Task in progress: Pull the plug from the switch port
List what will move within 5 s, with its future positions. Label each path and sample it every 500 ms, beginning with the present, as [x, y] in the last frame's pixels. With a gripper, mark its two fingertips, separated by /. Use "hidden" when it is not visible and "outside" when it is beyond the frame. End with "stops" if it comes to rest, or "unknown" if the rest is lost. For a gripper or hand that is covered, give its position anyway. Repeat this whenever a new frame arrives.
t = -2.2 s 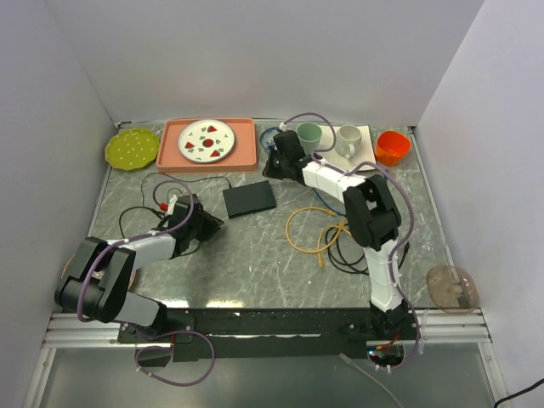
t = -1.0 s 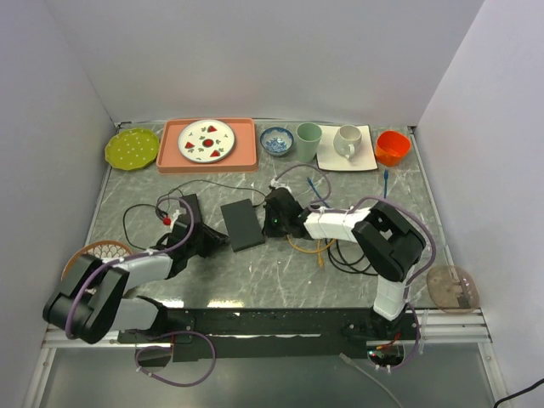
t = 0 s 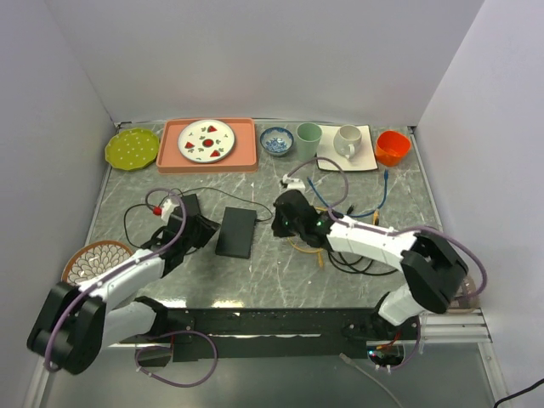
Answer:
small black power plug: [259, 221] [259, 221] [259, 221] [260, 225] [260, 227] [260, 228] [260, 228] [260, 228] [269, 230] [269, 236] [269, 236]
robot's left gripper: [214, 230]/[218, 225] [231, 236]/[235, 231] [232, 236]/[236, 231] [230, 227]/[234, 222] [227, 222]/[232, 217] [239, 227]/[243, 223] [218, 234]/[220, 232] [213, 264]/[213, 264] [226, 250]/[226, 250] [220, 241]/[221, 241] [212, 209]/[218, 203]
robot's right gripper: [273, 226]/[273, 226] [265, 210]/[265, 210] [263, 217]/[263, 217] [265, 225]/[265, 225] [275, 220]/[276, 220] [267, 222]/[276, 219] [256, 204]/[261, 202] [256, 209]/[257, 208] [266, 215]/[267, 215] [271, 220]/[271, 220] [277, 205]/[286, 204]

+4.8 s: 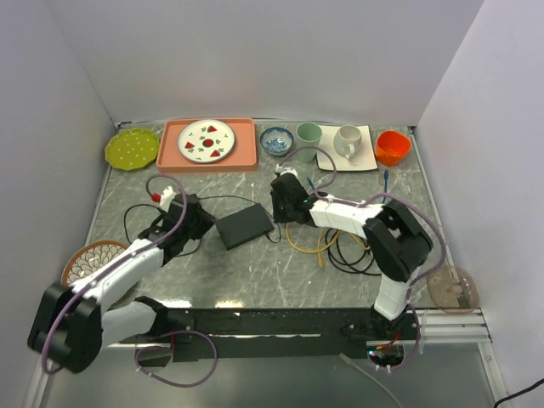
robot's left gripper: [209, 223]/[214, 218] [239, 217]/[242, 214] [247, 218]/[247, 218] [247, 221]/[247, 221] [247, 221]/[247, 221] [247, 222]/[247, 222] [246, 230]/[247, 228] [258, 242]/[260, 241] stops
robot's right gripper: [275, 216]/[280, 215] [271, 224]/[280, 222] [270, 238]/[280, 233] [264, 239]/[277, 232] [262, 238]/[271, 232] [266, 234]/[269, 232] [267, 233]/[268, 233] [267, 234]/[267, 234] [266, 236]/[266, 236] [265, 240]/[265, 240] [266, 246]/[266, 246]

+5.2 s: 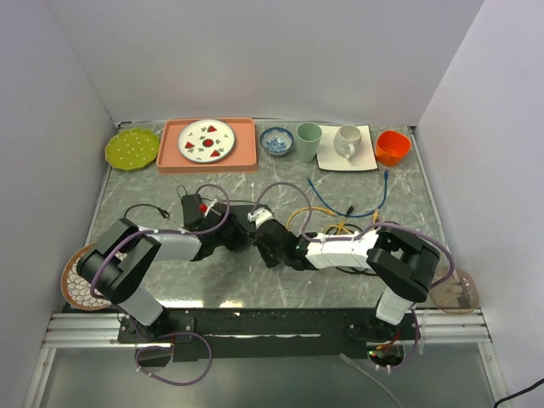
black network switch: [245, 219] [244, 218] [241, 218] [241, 218] [241, 218] [241, 218] [241, 218] [241, 218] [249, 218] [258, 223] [262, 228]
small black power plug: hidden hidden [276, 207] [257, 188] [214, 179] hidden hidden [183, 251] [183, 251] hidden hidden
robot's left gripper: [253, 238]/[254, 238] [251, 236]/[252, 235] [243, 225]/[251, 219] [226, 225]/[235, 218] [196, 229]/[202, 222] [184, 233]/[191, 224] [213, 222]/[215, 220] [207, 210]/[207, 210] [220, 213]/[220, 213] [231, 222]/[231, 222] [233, 235]/[234, 234]
robot's right gripper: [264, 257]/[264, 257] [267, 262]/[267, 262] [284, 205]/[284, 205] [260, 164]/[260, 164] [197, 186]/[197, 186] [194, 217]/[206, 212] [260, 198]/[260, 198] [280, 213]/[280, 213] [277, 215]/[277, 215] [283, 221]/[283, 221] [289, 231]/[289, 231]

